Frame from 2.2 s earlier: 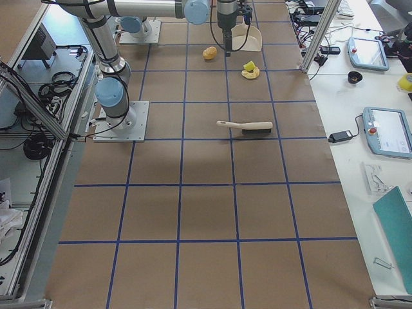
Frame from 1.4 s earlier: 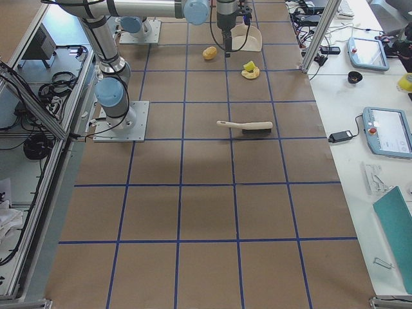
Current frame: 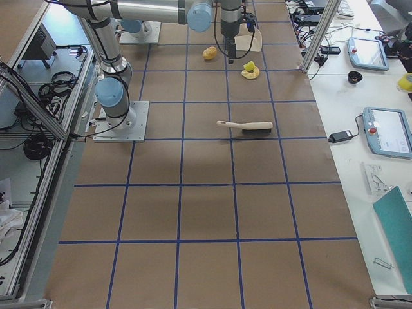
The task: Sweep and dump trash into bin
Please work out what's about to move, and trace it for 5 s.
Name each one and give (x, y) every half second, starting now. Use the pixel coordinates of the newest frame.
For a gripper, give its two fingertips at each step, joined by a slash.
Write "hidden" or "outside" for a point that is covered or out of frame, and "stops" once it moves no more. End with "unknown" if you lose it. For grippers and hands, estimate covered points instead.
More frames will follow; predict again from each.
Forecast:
robot's left gripper: outside outside outside outside (232, 1)/(245, 4) (239, 7)/(253, 8) (242, 12)/(254, 13) (241, 16)/(252, 17) (240, 19)/(249, 20) (242, 21)/(247, 21) (243, 19)/(248, 20)
robot's right gripper: (228, 51)/(231, 64) (231, 59)/(234, 72) (236, 74)/(241, 87) (241, 88)/(246, 102) (242, 102)/(248, 116) (229, 112)/(233, 126) (227, 117)/(229, 131) (225, 119)/(227, 132) (227, 121)/(228, 132) stops

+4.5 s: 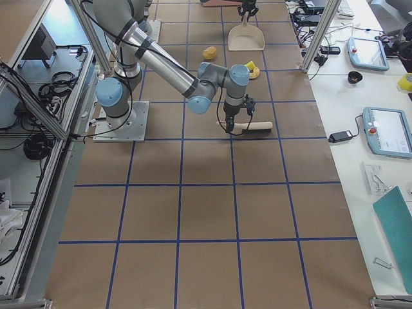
beige hand brush with black bristles: (249, 127) (249, 127) (249, 128) (250, 121) (250, 107) (251, 94) (250, 84) (245, 79) (240, 74) (239, 69) (239, 61)
beige dustpan: (246, 36) (250, 36) (254, 36) (256, 38) (256, 42) (256, 46) (256, 49) stops
yellow sponge piece: (249, 66) (249, 66) (249, 66) (249, 66) (249, 66) (249, 66) (249, 66) (249, 66) (249, 65) (250, 61) (251, 53)
curved croissant: (250, 73) (250, 73) (250, 73) (250, 73) (250, 73) (250, 73) (251, 73) (251, 72) (251, 70) (251, 66) (251, 57)
robot's left gripper: (241, 21)/(247, 21) (243, 20)/(248, 20) (248, 18)/(253, 18) (252, 23)/(257, 23) (253, 28)/(257, 28) (251, 30)/(255, 30) (250, 32)/(254, 33) stops
robot's right gripper: (227, 121)/(227, 133) (227, 122)/(227, 131) (227, 124)/(227, 130) (227, 125)/(228, 129) (231, 117)/(231, 121) (232, 97)/(233, 101) (229, 81)/(230, 84) (225, 77)/(225, 80) (221, 71)/(221, 74) (220, 65)/(220, 68) (221, 56)/(221, 59)

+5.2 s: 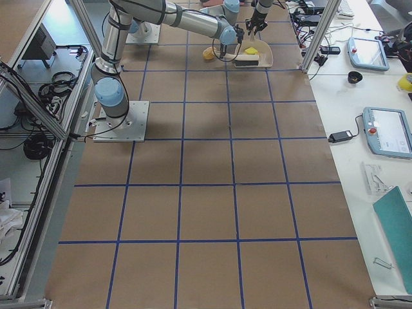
beige hand brush with black bristles: (239, 59) (239, 57) (235, 60) (231, 62) (225, 63) (214, 62) (207, 61) (204, 58) (202, 54) (204, 48) (204, 45)
beige dustpan: (254, 52) (253, 52) (248, 42) (244, 32) (237, 25) (226, 26) (219, 29) (217, 33) (216, 36) (216, 39) (215, 41)
yellow sponge piece: (251, 51) (250, 49) (246, 40) (242, 30) (235, 24) (226, 25) (219, 27) (216, 31) (215, 34) (214, 37) (215, 37)
curved croissant: (251, 55) (250, 53) (246, 44) (241, 35) (235, 29) (225, 30) (219, 33) (216, 37) (215, 40) stops
orange-brown bread roll: (210, 53) (210, 53) (210, 53) (210, 53) (210, 53) (210, 53) (210, 53) (210, 52) (211, 50) (216, 45) (221, 47)
robot's left gripper: (249, 34)/(253, 35) (249, 33)/(254, 34) (250, 27)/(255, 28) (245, 18)/(250, 19) (235, 6)/(240, 7) (223, 7)/(228, 8) (217, 15)/(221, 16) (213, 17)/(218, 18) (212, 19)/(217, 19) (211, 22)/(216, 22) (211, 23)/(216, 23)
robot's right gripper: (221, 55)/(221, 58) (221, 53)/(220, 56) (222, 55)/(222, 57) (217, 57)/(217, 59) (204, 58)/(204, 61) (192, 56)/(192, 59) (186, 53)/(185, 56) (185, 53)/(184, 56) (185, 48)/(184, 51) (188, 41)/(186, 44) (188, 39)/(187, 42)

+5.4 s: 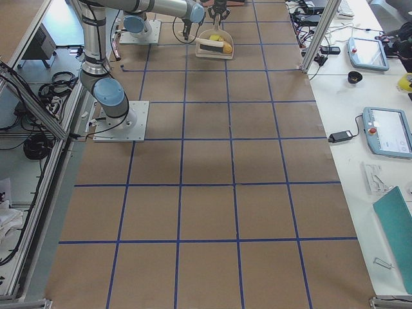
beige hand brush with black bristles: (205, 43) (205, 41) (210, 41) (217, 42) (225, 45) (236, 65) (247, 84) (254, 103) (254, 120) (253, 126) (251, 127)
beige dustpan: (215, 42) (217, 41) (219, 33) (221, 22) (223, 11) hidden hidden hidden hidden hidden hidden
yellow sponge piece: (215, 38) (218, 38) (220, 31) (222, 21) (223, 11) hidden hidden hidden hidden hidden hidden
curved croissant: (215, 41) (218, 41) (220, 35) (221, 24) (223, 15) hidden hidden hidden hidden hidden hidden
orange-brown bread roll: (226, 48) (229, 44) (231, 35) (232, 23) (233, 13) hidden hidden hidden hidden hidden hidden
robot's left gripper: (214, 24)/(219, 25) (219, 25)/(224, 26) (220, 23)/(225, 23) (223, 11)/(227, 11) outside outside outside outside outside outside outside
robot's right gripper: (187, 37)/(186, 40) (187, 35)/(186, 38) (184, 34)/(183, 37) (186, 31)/(185, 34) (203, 40)/(203, 43) (220, 60)/(220, 64) (228, 83)/(229, 87) (234, 104)/(235, 108) (233, 119)/(234, 123) (230, 124)/(230, 128) (229, 125)/(230, 129)

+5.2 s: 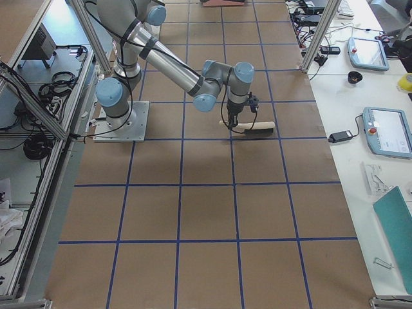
beige dustpan: hidden hidden hidden hidden hidden hidden hidden hidden (262, 24) (258, 27) (253, 31)
robot's left gripper: outside outside outside outside outside outside outside outside (256, 4)/(261, 4) (252, 13)/(256, 13) (247, 16)/(251, 17)
robot's right gripper: (229, 125)/(230, 129) (231, 124)/(232, 129) (232, 123)/(232, 130) (234, 120)/(235, 130) (236, 108)/(237, 122) (239, 86)/(240, 100) (241, 57)/(244, 70) (235, 46)/(238, 59) (231, 44)/(233, 58) (229, 49)/(231, 62) (228, 49)/(230, 62)

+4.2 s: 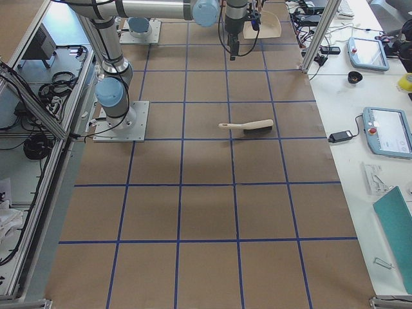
beige dustpan: (262, 24) (256, 28) (251, 33) (248, 36) stops
robot's left gripper: (256, 8)/(261, 8) (250, 14)/(254, 15) (246, 16)/(250, 17) (245, 18)/(249, 19) (245, 19)/(249, 20) (241, 18)/(249, 20) (242, 13)/(253, 14) (249, 2)/(262, 1) outside outside outside
robot's right gripper: (230, 46)/(232, 60) (229, 49)/(231, 62) (228, 49)/(230, 62) (227, 46)/(229, 59) (226, 44)/(228, 57) (224, 45)/(226, 58) stops

